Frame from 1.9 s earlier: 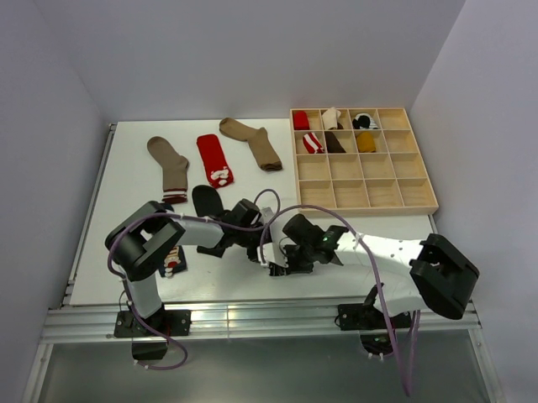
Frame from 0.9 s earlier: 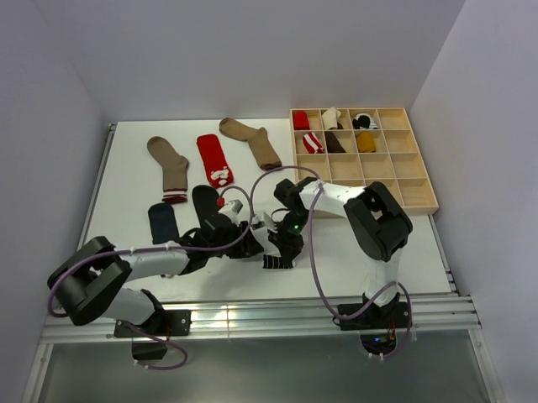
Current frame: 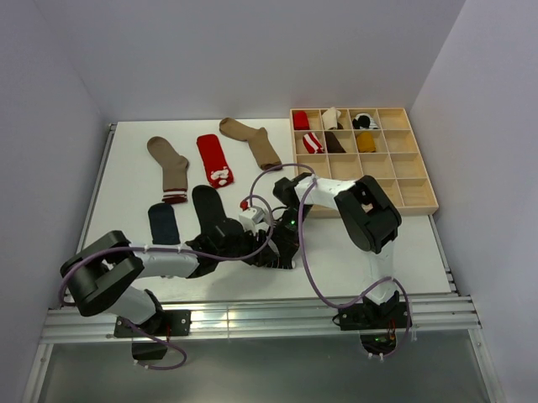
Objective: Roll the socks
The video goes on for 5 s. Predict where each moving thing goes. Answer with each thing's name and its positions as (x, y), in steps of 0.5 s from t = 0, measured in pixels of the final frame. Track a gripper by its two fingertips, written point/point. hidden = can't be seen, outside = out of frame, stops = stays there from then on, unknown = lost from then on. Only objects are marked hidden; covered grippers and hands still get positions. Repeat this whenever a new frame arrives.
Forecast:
robot's left gripper: (268, 252)/(276, 256) (271, 254)/(276, 257) (278, 254)/(279, 254) (280, 253)/(281, 253) (281, 253)/(282, 253) (282, 253)/(282, 253) (283, 253)/(284, 253) (287, 254)/(288, 254) stops
robot's right gripper: (285, 264)/(285, 263) (286, 264)/(286, 263) (288, 264)/(290, 261) (291, 261)/(295, 256) (296, 254)/(300, 246) (308, 249)/(311, 235) (308, 256)/(310, 237) (298, 267)/(297, 248) (297, 269)/(295, 253) (294, 266)/(292, 253) (291, 265)/(289, 257)

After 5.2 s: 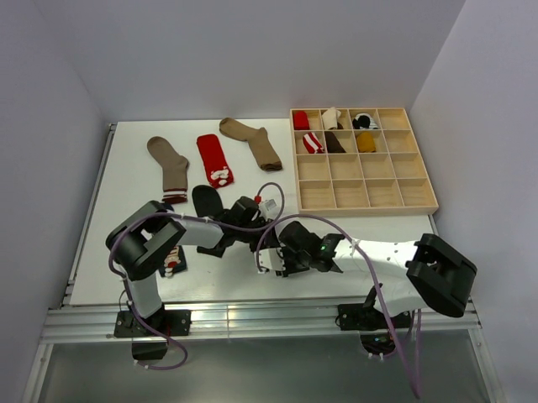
black sock with white stripes: (280, 261) (281, 257) (284, 221) (312, 176) (318, 166) (313, 169) (309, 171) stops
robot's left gripper: (282, 257)/(285, 257) (264, 243)/(269, 241) (245, 221)/(250, 219) (236, 216)/(241, 214) (233, 219)/(237, 216) (232, 219)/(236, 217) (232, 219)/(236, 217) (232, 220)/(236, 218) stops
robot's right gripper: (290, 265)/(288, 257) (290, 260)/(289, 253) (293, 225)/(295, 219) (308, 168)/(313, 164) (326, 160)/(331, 156) (317, 168)/(321, 164) (306, 174)/(310, 170) (306, 174)/(310, 171) (303, 177)/(312, 172) (304, 177)/(313, 171) (306, 171)/(316, 165)

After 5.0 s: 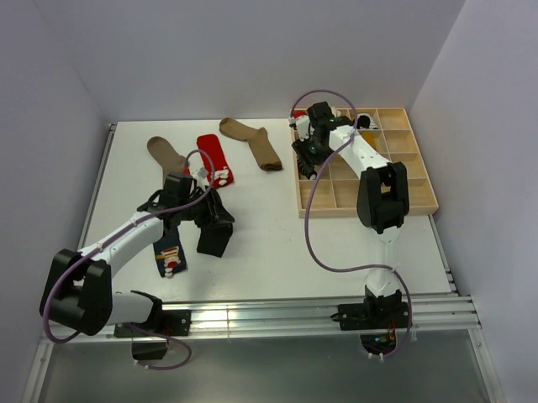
plain black sock: (214, 221) (214, 221) (226, 220) (247, 220) (252, 225) (254, 226) (254, 226) (254, 226) (253, 226) (255, 227) (266, 238)
robot's left gripper: (229, 222)/(233, 219) (214, 222)/(217, 221) (221, 232)/(221, 232) (254, 232)/(254, 232) (250, 240)/(251, 240) (249, 237)/(250, 236) (196, 197)/(200, 193) (189, 189)/(193, 185) (192, 189)/(195, 185) (196, 197)/(199, 194) (234, 221)/(236, 220)
robot's right gripper: (306, 171)/(316, 165) (309, 166)/(320, 159) (312, 166)/(323, 158) (316, 186)/(326, 178) (303, 204)/(311, 193) (287, 227)/(292, 214) (264, 250)/(268, 237) (251, 264)/(254, 252) (253, 263)/(255, 253) (259, 257)/(260, 254) (273, 264)/(274, 262)

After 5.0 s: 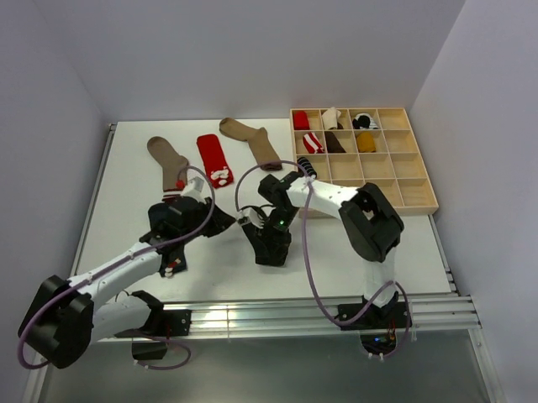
robot's left gripper: (232, 219)/(234, 218) (256, 234)/(258, 234) (264, 245)/(268, 246) (269, 252)/(273, 254) (268, 255)/(274, 257) (268, 257)/(272, 259) (272, 255)/(272, 255) (271, 258)/(271, 258) (262, 261)/(262, 261) stops
robot's right gripper: (274, 263)/(274, 262) (277, 264)/(277, 263) (278, 263)/(278, 262) (280, 262)/(281, 261) (281, 261)/(281, 261) (281, 260)/(281, 260) (281, 259)/(282, 259) (279, 246)/(281, 243) (292, 240)/(294, 234) (286, 265)/(284, 256) (276, 276)/(274, 268)

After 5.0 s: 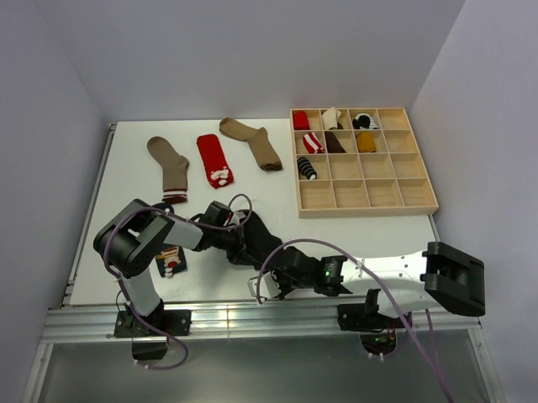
robot's left gripper: (262, 263)/(262, 263) (262, 263)/(262, 263) (261, 264)/(261, 264) (256, 262)/(259, 259) (238, 246)/(243, 244) (248, 244)/(253, 244) (263, 252)/(269, 255) (269, 256)/(274, 259) (267, 260)/(273, 263) stops
robot's right gripper: (276, 275)/(273, 268) (273, 271)/(271, 264) (268, 265)/(268, 263) (269, 264)/(269, 263) (275, 267)/(275, 267) (275, 263)/(275, 263) (275, 263)/(275, 263) (275, 263)/(275, 262) (275, 262)/(275, 262) (275, 259)/(275, 259) (274, 249)/(275, 249)

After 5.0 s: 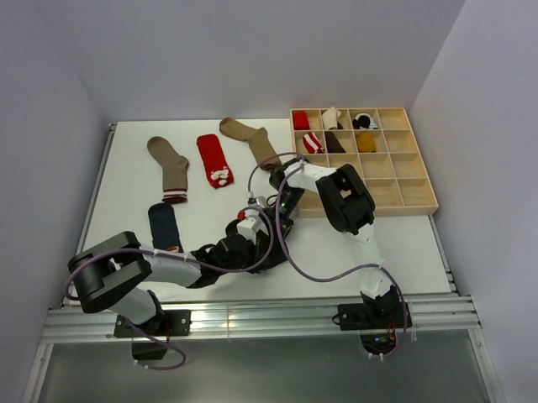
robot's left gripper: (271, 260)/(271, 260) (271, 260)/(271, 260) (270, 259)/(270, 259) (269, 260)/(269, 260) (265, 265)/(265, 265) (262, 270)/(262, 270) (262, 271)/(262, 271) (262, 272)/(262, 272) (253, 264)/(257, 262) (224, 242)/(230, 238) (211, 230)/(216, 227)
robot's right gripper: (274, 250)/(275, 249) (278, 247)/(279, 246) (284, 244)/(285, 244) (288, 227)/(289, 226) (291, 240)/(292, 230) (284, 278)/(280, 264) (276, 278)/(272, 266) (273, 275)/(270, 270) (266, 274)/(265, 272) (267, 273)/(266, 271) (269, 267)/(269, 266)

